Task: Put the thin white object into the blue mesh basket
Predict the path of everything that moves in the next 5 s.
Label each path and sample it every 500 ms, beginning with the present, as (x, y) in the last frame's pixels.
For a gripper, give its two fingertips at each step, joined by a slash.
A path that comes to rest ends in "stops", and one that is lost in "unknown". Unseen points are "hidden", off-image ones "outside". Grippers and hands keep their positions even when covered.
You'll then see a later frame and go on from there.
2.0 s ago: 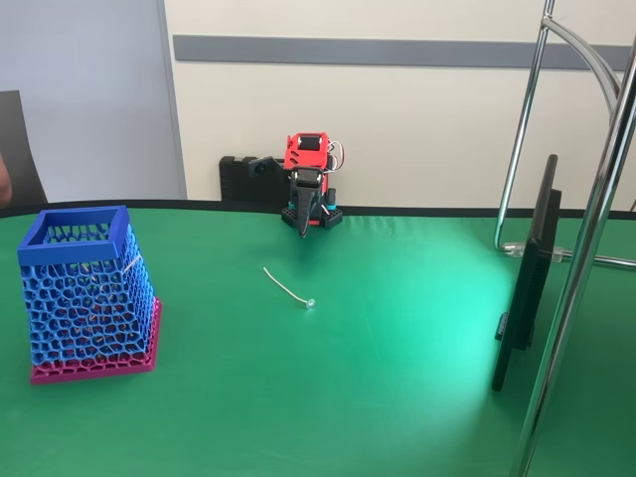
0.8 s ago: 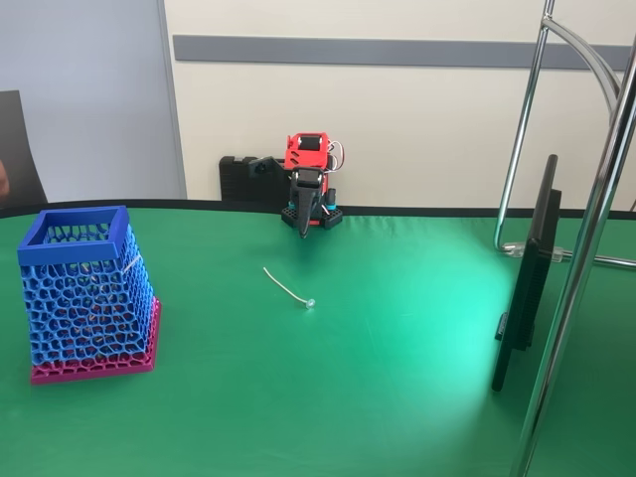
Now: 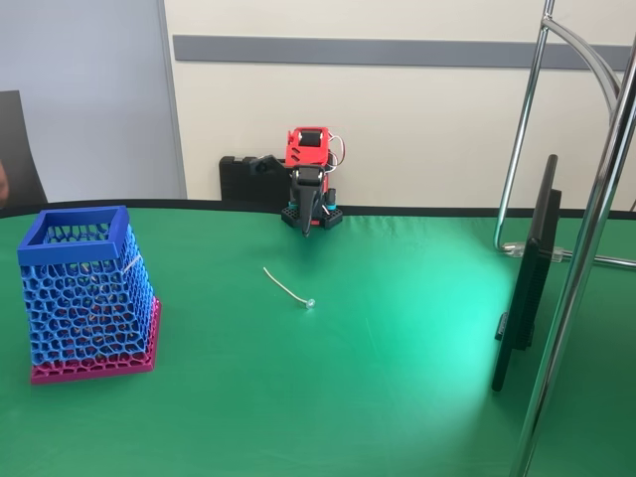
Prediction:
gripper: (306, 238)/(306, 238) (317, 222)/(317, 222) (320, 228)/(320, 228) (305, 252)/(305, 252) (306, 271)/(306, 271) (307, 284)/(305, 285) (305, 294)/(299, 297) (311, 299)/(304, 302) (310, 303)/(304, 305) stops

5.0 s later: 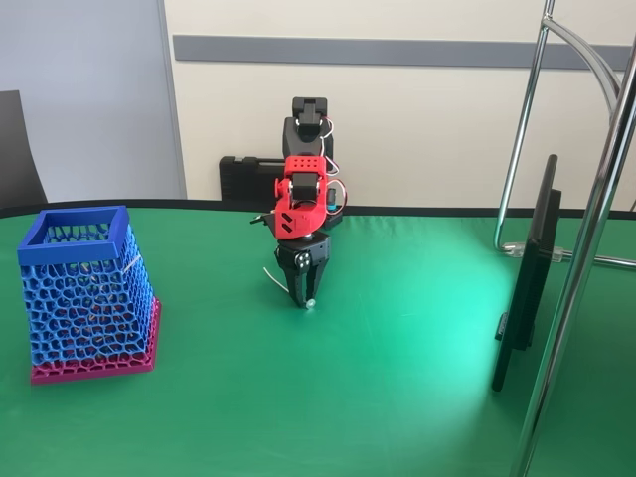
thin white wire with clear round end: (288, 290) (289, 290) (290, 289) (285, 284) (257, 271) (231, 248) (208, 219) (185, 191) (151, 147) (128, 142) (114, 133)
gripper: (308, 306)/(301, 309) (308, 305)/(305, 306) (308, 305)/(306, 306) (307, 299)/(305, 300) (280, 285)/(278, 285) (245, 258)/(243, 257) (228, 225)/(227, 225) (211, 190)/(210, 189) (179, 127)/(178, 126) (149, 139)/(148, 138) (128, 128)/(127, 126)

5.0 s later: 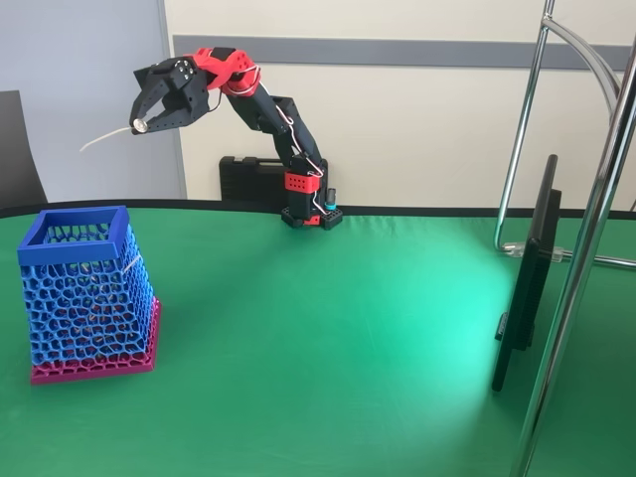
thin white wire with clear round end: (114, 133) (84, 132) (84, 164) (84, 195) (84, 227) (105, 307) (107, 318) stops
gripper: (128, 128)/(127, 126) (97, 118)/(96, 116) (92, 142)/(91, 141) (86, 181)/(86, 180) (81, 186)/(60, 165) (97, 184)/(70, 158) (176, 188)/(151, 163) (281, 199)/(270, 177) (327, 209)/(330, 191) (324, 223)/(329, 206) (322, 232)/(325, 222)

